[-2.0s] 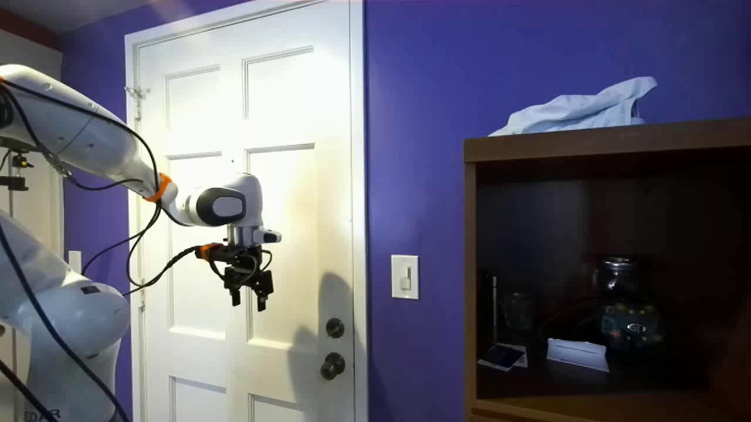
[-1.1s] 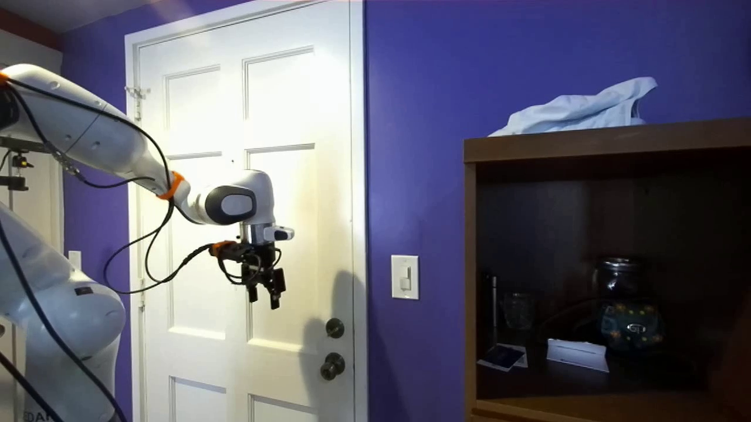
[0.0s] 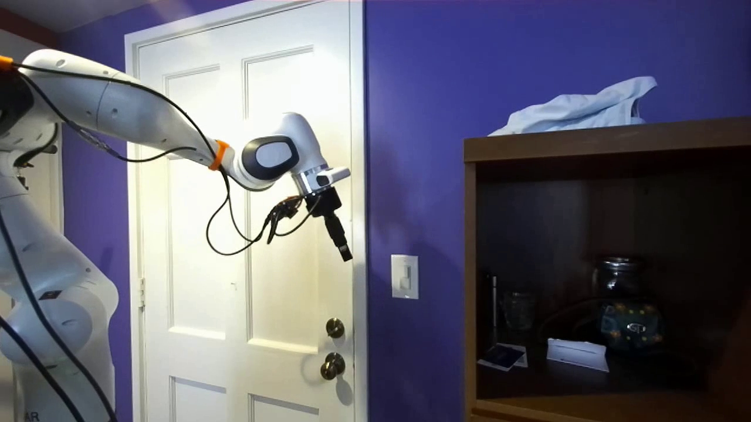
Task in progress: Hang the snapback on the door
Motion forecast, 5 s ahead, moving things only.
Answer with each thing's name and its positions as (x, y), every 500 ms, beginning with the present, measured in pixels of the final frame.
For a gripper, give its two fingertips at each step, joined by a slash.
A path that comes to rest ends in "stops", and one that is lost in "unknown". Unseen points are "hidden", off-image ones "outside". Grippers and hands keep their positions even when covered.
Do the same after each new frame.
light blue cap: (575, 111) (575, 111) (575, 111) (575, 111) (575, 111) (575, 111) (575, 111) (575, 111) (574, 111) (552, 116) (510, 124)
gripper: (348, 260)/(346, 252) (380, 220)/(385, 215) (392, 210)/(398, 204) (425, 155)/(429, 147) (454, 123)/(457, 113) (484, 112)/(486, 99) (508, 110)/(510, 93) (526, 121)/(526, 97) (544, 121)/(544, 108) (530, 121)/(530, 120) (491, 116)/(491, 116)

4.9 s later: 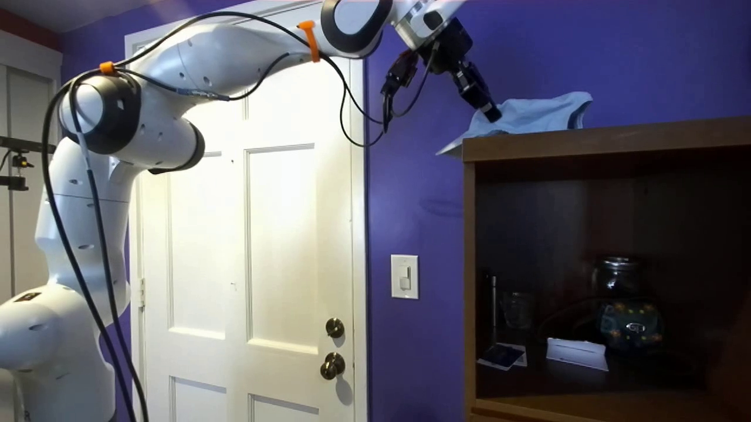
light blue cap: (520, 122) (450, 141) (401, 164) (376, 181) (351, 198) (313, 212) (257, 219) (221, 235) (212, 253) (208, 270) (211, 274)
gripper: (497, 118)/(497, 118) (451, 112)/(451, 112) (402, 135)/(402, 135) (359, 167)/(358, 167) (352, 174)/(351, 174) (322, 185)/(321, 184) (262, 190)/(262, 189) (228, 207)/(227, 206) (215, 225)/(214, 225) (210, 242)/(209, 241) (212, 243)/(211, 243)

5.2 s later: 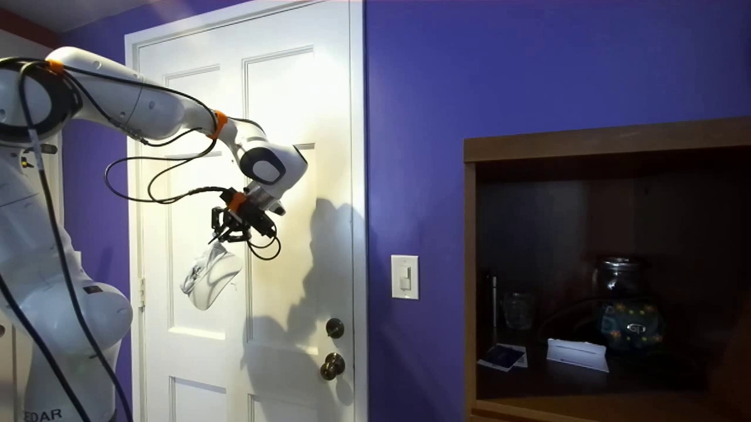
light blue cap: (212, 275) (223, 286) (227, 290) (230, 290) (235, 293) (242, 298) (246, 302) (252, 310) (251, 316) (247, 321) (241, 323)
gripper: (212, 246)/(212, 245) (222, 257)/(221, 257) (224, 261)/(223, 261) (229, 262)/(228, 261) (236, 267)/(235, 267) (248, 276)/(247, 276) (255, 281)/(254, 281) (261, 290)/(260, 290) (260, 297)/(260, 297) (261, 304)/(258, 303) (268, 307)/(253, 299)

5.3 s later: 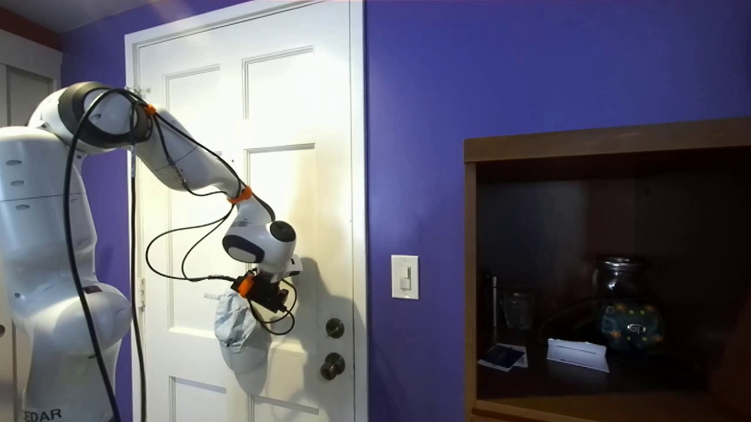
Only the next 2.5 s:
gripper: (271, 307)/(250, 295) (261, 295)/(240, 279) (255, 278)/(234, 261) (254, 259)/(232, 240) (267, 237)/(243, 219) (275, 214)/(249, 197)

